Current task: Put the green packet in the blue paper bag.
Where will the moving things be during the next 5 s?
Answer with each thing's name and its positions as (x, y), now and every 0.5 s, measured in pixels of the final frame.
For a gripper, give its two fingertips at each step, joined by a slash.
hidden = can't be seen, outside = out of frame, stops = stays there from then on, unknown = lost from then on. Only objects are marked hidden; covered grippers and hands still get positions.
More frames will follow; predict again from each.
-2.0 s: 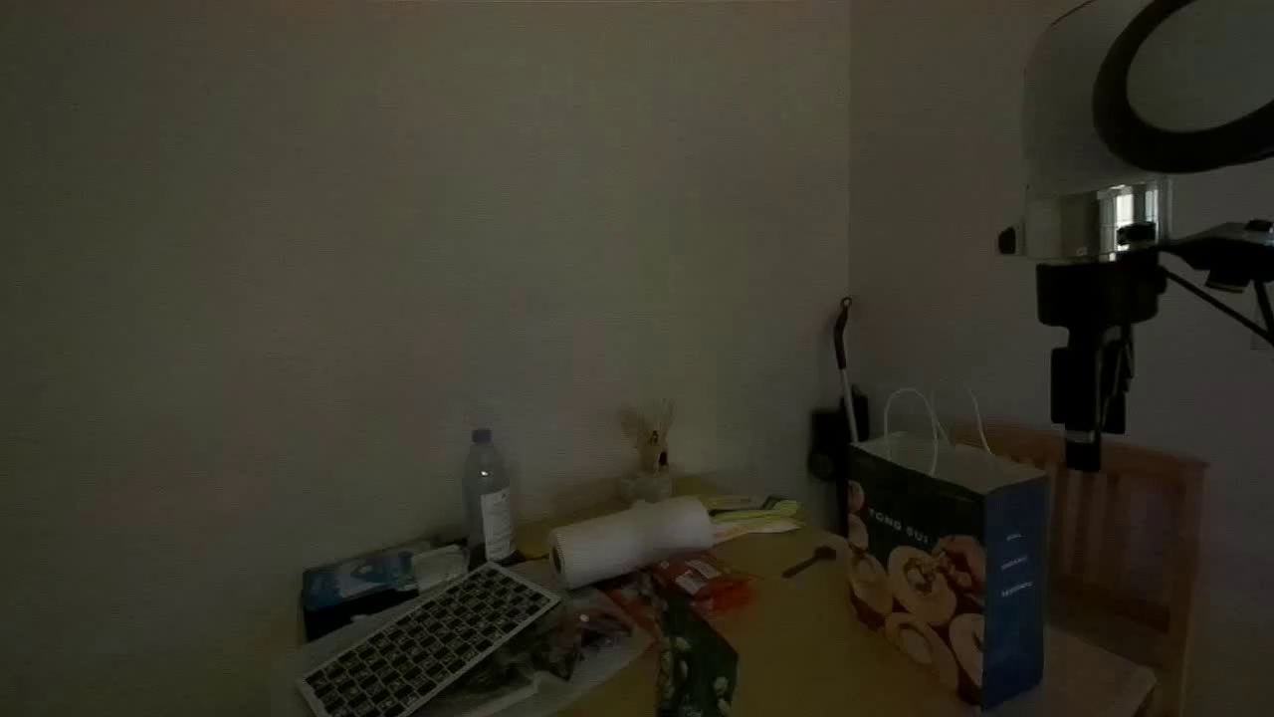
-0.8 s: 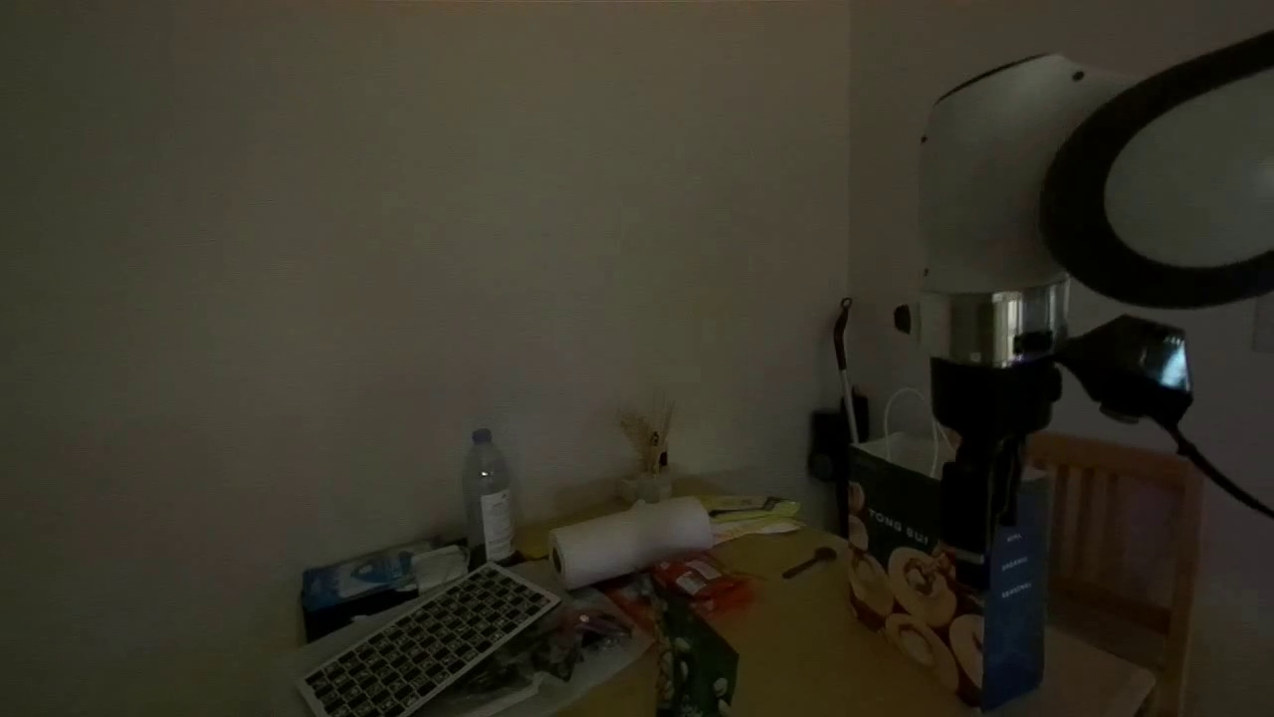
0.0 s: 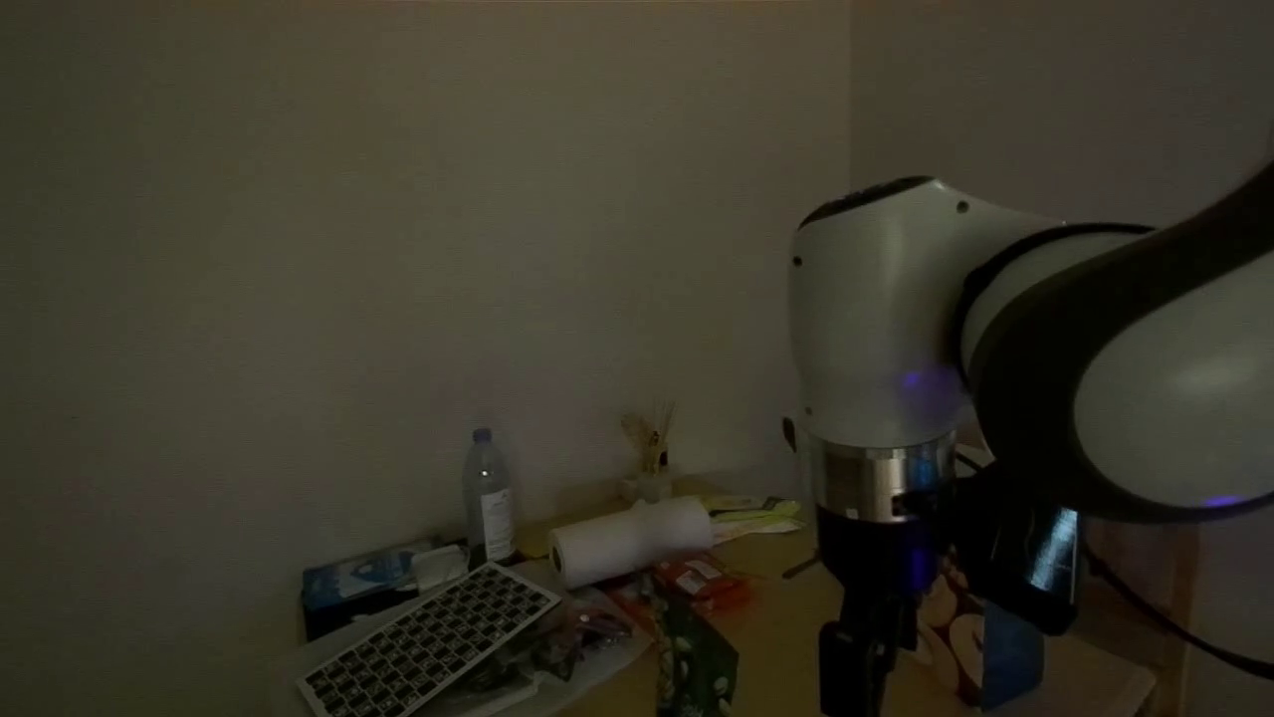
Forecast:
green packet: (695, 657) (695, 657) (695, 657) (695, 657) (697, 659) (705, 664) (713, 670) (717, 673) (701, 663) stops
gripper: (901, 647)/outside (831, 569)/(780, 639) (788, 542)/(733, 604) (765, 563)/(690, 611) (750, 571)/(675, 617) (769, 601)/(704, 643) (755, 634)/(725, 653) (733, 662)/(730, 664) (676, 589)/(672, 591) (640, 479)/(634, 482) (671, 502)/(633, 516)

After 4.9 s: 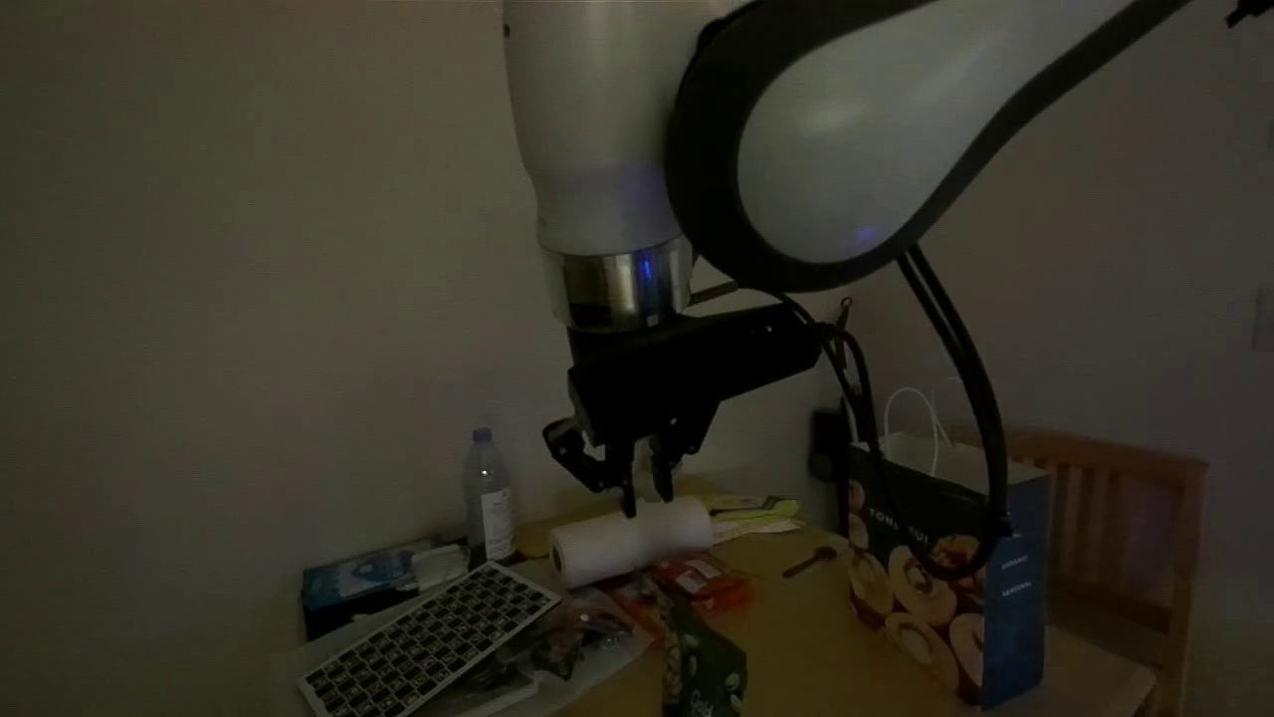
green packet: (701, 663) (701, 663) (701, 663) (703, 665) (708, 671) (710, 676) (715, 683) (714, 690) (677, 635) (667, 538) (674, 527)
gripper: (662, 494)/(630, 506) (732, 547)/(661, 571) (748, 557)/(663, 585) (773, 596)/(691, 626) (777, 639)/(699, 672) (759, 655)/(697, 682) (737, 666)/(714, 676) (726, 665)/(725, 666) (688, 583)/(686, 583) (673, 477)/(670, 478) (670, 481)/(668, 482)

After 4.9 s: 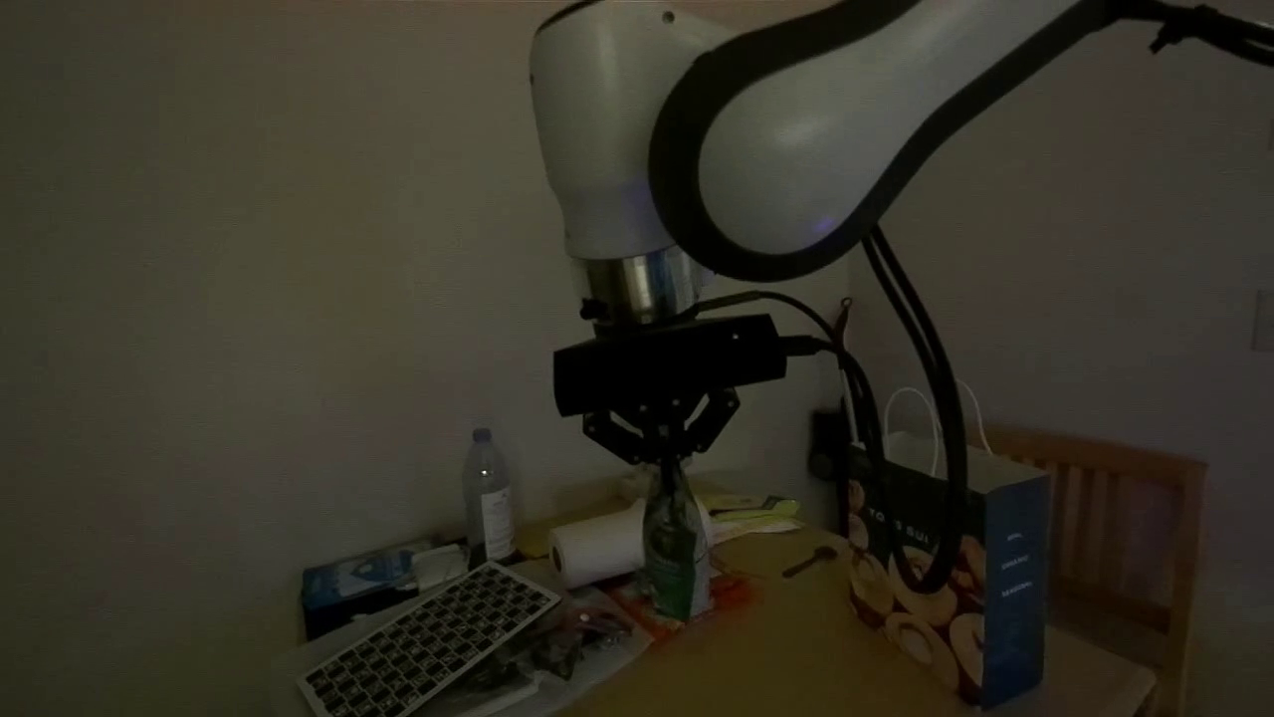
green packet: (675, 542) (671, 430) (679, 370) (697, 378) (769, 374) (807, 370) (844, 364) (873, 349) (902, 333) (914, 311) (905, 283)
gripper: (675, 485)/(672, 486) (668, 388)/(665, 388) (682, 323)/(680, 324) (697, 336)/(695, 336) (781, 336)/(779, 336) (821, 340)/(819, 340) (850, 337)/(849, 337) (904, 324)/(902, 324) (902, 316)/(901, 316) (901, 305)/(900, 304) (890, 272)/(890, 271)

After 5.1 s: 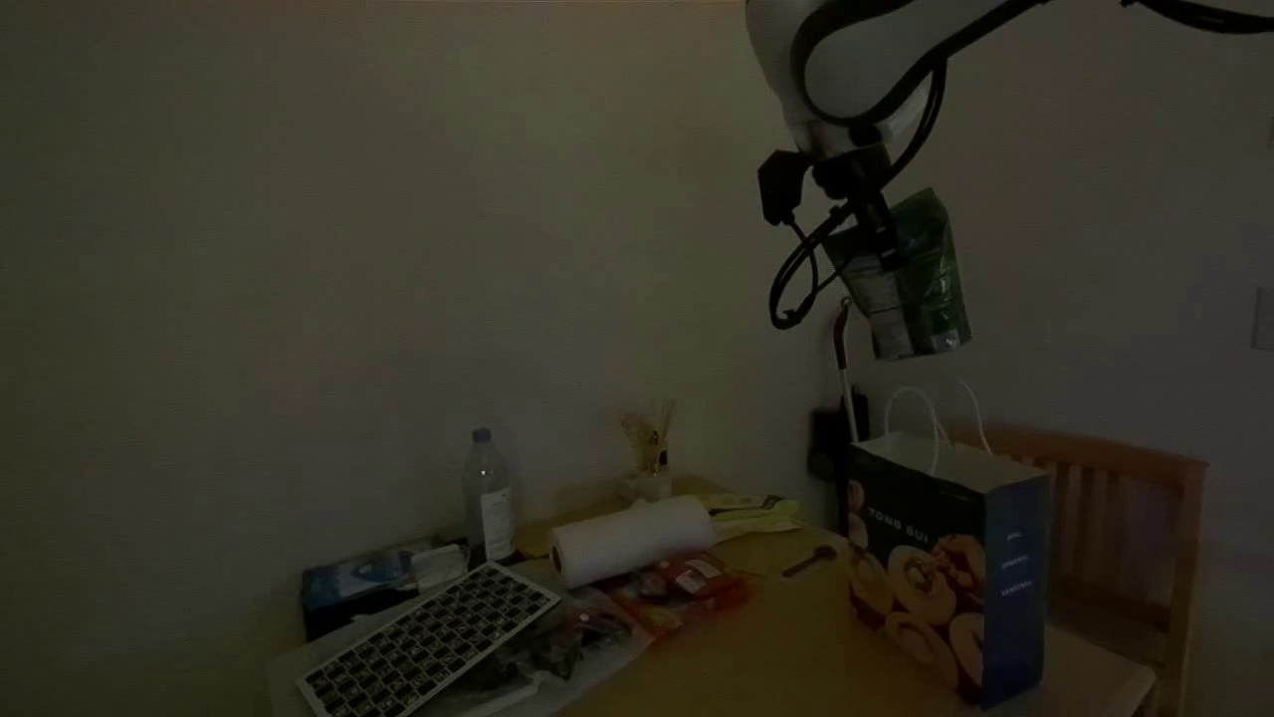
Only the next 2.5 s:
green packet: (904, 279) (900, 317) (896, 354) (916, 375) hidden hidden
gripper: (895, 266)/(894, 265) (902, 302)/(902, 301) (877, 346)/(876, 346) (898, 365)/(897, 365) (912, 367)/(912, 366) (918, 376)/(909, 362)

